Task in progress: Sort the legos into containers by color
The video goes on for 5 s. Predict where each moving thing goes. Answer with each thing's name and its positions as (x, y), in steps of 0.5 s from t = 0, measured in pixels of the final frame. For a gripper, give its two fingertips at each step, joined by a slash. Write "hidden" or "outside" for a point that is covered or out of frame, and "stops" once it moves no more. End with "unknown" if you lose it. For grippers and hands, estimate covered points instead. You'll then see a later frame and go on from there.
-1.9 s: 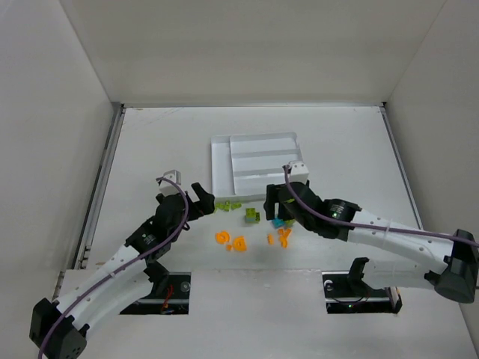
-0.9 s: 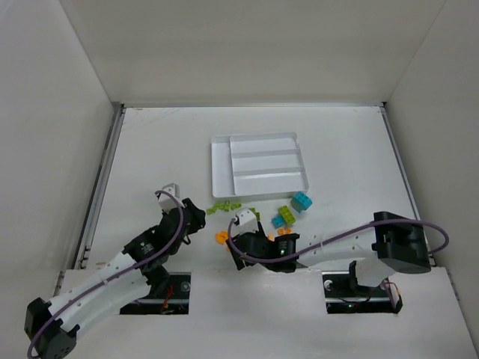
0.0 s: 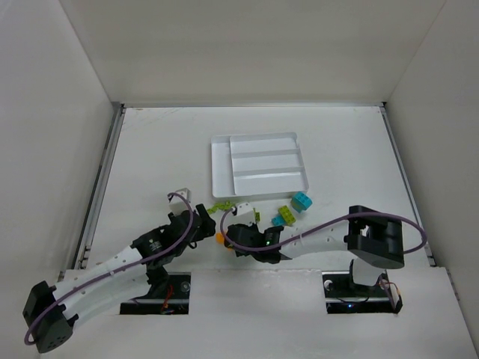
large round orange lego: hidden (249, 220) hidden hidden (248, 164) stops
robot's left gripper: (197, 226)/(214, 222) (205, 236)/(223, 236) (212, 235)/(224, 235) (211, 237)/(223, 236) (211, 237)/(223, 237) (217, 236)/(224, 235) (206, 237)/(217, 236) (205, 234)/(216, 231) (205, 234)/(215, 232) (211, 231)/(216, 230) (225, 187)/(230, 186)
robot's right gripper: (236, 243)/(246, 239) (246, 225)/(256, 222) (270, 174)/(280, 174) (247, 156)/(257, 155) (242, 158)/(256, 157) (243, 158)/(259, 156) (245, 162)/(261, 160) (243, 166)/(259, 163) (243, 176)/(259, 173) (257, 172)/(273, 170) (280, 176)/(296, 177)

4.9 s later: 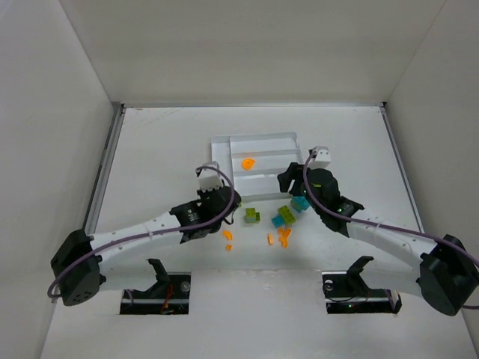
curved orange lego: (228, 234) (228, 234) (228, 234) (228, 234) (228, 234) (227, 229) (229, 218) (248, 182) hidden (263, 164) (263, 164)
robot's left gripper: (222, 197)/(228, 196) (248, 157)/(252, 156) (241, 157)/(253, 156) (218, 170)/(224, 169) (196, 197)/(203, 194) (189, 204)/(198, 201) (194, 209)/(205, 207) (217, 230)/(229, 232) (223, 238)/(235, 243) (228, 244)/(237, 248) (229, 240)/(233, 242)
robot's right gripper: (279, 175)/(294, 175) (278, 173)/(293, 175) (272, 179)/(288, 180) (240, 221)/(248, 216) (225, 235)/(235, 230) (226, 236)/(231, 233) (230, 210)/(233, 209) (259, 160)/(262, 160) (257, 158)/(266, 158) (263, 164)/(274, 164) (273, 174)/(283, 174)

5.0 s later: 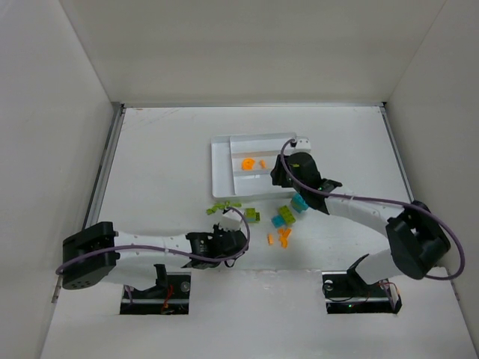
robot's left gripper: (229, 242)/(233, 243) (242, 169)/(247, 168) (246, 163)/(251, 163) (243, 167)/(253, 167) (247, 196)/(255, 197) (253, 220)/(263, 224) (253, 229)/(262, 233) (254, 233)/(263, 236) (254, 234)/(264, 238) (254, 237)/(267, 242) (266, 235)/(277, 239)
robot's right gripper: (272, 172)/(282, 172) (278, 198)/(283, 197) (276, 225)/(287, 224) (282, 235)/(293, 235) (281, 236)/(291, 235) (280, 229)/(286, 229) (279, 234)/(281, 234) (276, 238)/(286, 237) (275, 236)/(282, 236) (283, 229)/(286, 229) (292, 198)/(295, 198)

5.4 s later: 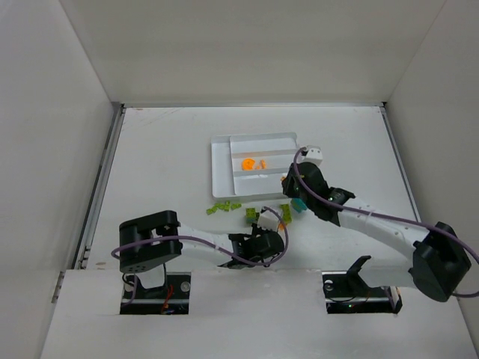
narrow orange lego: hidden (250, 198) (241, 181) hidden hidden hidden hidden (239, 170) stops
stepped orange lego: (284, 179) (274, 165) (269, 159) stops
robot's left gripper: (270, 238)/(273, 239) (249, 201)/(252, 201) (238, 183)/(242, 183) (242, 165)/(245, 165) (237, 165)/(247, 164) (242, 175)/(253, 175) (238, 183)/(248, 184) (236, 194)/(247, 196) (235, 205)/(247, 207) (252, 221)/(265, 226) (267, 227)/(278, 233)
robot's right gripper: (284, 181)/(288, 182) (273, 166)/(277, 166) (270, 162)/(280, 163) (276, 201)/(287, 201) (280, 223)/(291, 223) (277, 228)/(293, 228) (275, 225)/(287, 223) (268, 230)/(282, 228) (270, 232)/(278, 230) (285, 211)/(293, 211) (294, 192)/(301, 193)

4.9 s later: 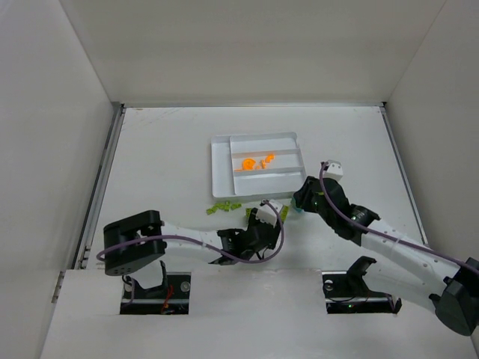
small orange lego: hidden hidden hidden (262, 214) hidden hidden hidden (254, 166) stops
robot's left gripper: (266, 224)/(278, 231) (273, 223)/(283, 228) (277, 225)/(281, 227) (258, 211)/(263, 213) (243, 186)/(248, 186) (247, 166)/(252, 165) (245, 160)/(254, 160) (243, 167)/(251, 167) (244, 202)/(251, 204) (247, 208)/(255, 210) (244, 205)/(252, 207)
robot's right gripper: (295, 194)/(303, 195) (291, 191)/(298, 192) (286, 188)/(294, 189) (282, 165)/(289, 166) (278, 158)/(292, 160) (277, 171)/(283, 171) (271, 179)/(280, 179) (274, 180)/(278, 180) (272, 184)/(276, 183) (276, 212)/(290, 210) (279, 218)/(289, 217)

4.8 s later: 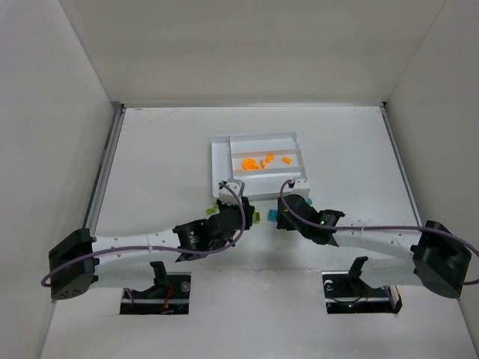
long lime green brick: hidden hidden (284, 197) (281, 194) (276, 190) (273, 185) (262, 183) stops
long teal brick: (277, 215) (277, 215) (277, 204) (273, 196) (268, 191) (252, 183) (233, 178) (227, 178) (225, 178) (224, 170) (223, 175)
robot's left gripper: (245, 204)/(253, 206) (244, 206)/(253, 208) (246, 209)/(258, 211) (253, 196)/(265, 195) (258, 195)/(265, 194) (244, 185)/(250, 184) (225, 182)/(230, 180) (219, 182)/(224, 180) (218, 183)/(224, 181) (218, 173)/(224, 171) (213, 167)/(225, 162)
robot's right gripper: (278, 217)/(289, 216) (279, 218)/(289, 218) (279, 210)/(287, 210) (279, 200)/(286, 200) (271, 198)/(278, 197) (269, 192)/(276, 192) (258, 187)/(266, 187) (257, 180)/(267, 180) (267, 173)/(272, 173) (273, 187)/(281, 186) (255, 195)/(271, 190)

